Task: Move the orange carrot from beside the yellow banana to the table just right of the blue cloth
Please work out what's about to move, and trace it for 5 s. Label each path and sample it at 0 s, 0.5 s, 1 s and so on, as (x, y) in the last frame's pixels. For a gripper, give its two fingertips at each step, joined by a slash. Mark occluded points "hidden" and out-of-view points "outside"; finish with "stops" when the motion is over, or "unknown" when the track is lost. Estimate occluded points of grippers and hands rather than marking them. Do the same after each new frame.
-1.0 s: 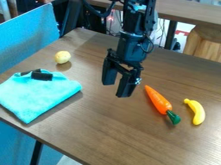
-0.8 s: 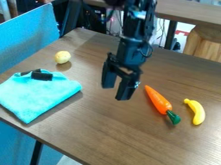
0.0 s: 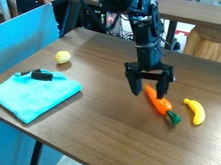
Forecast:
orange toy carrot: (162, 104) (162, 104) (162, 104) (157, 106) (153, 109) (141, 109) (102, 103) (78, 111) (76, 113) (69, 116) (69, 117)
black robot gripper: (137, 95)/(160, 98) (142, 93)/(167, 94) (143, 99)/(167, 99) (143, 101)/(164, 101) (142, 103)/(160, 104) (135, 104)/(150, 105) (98, 97)/(114, 100) (77, 104)/(91, 110) (74, 104)/(89, 111) (74, 104)/(93, 111) (75, 103)/(96, 111)

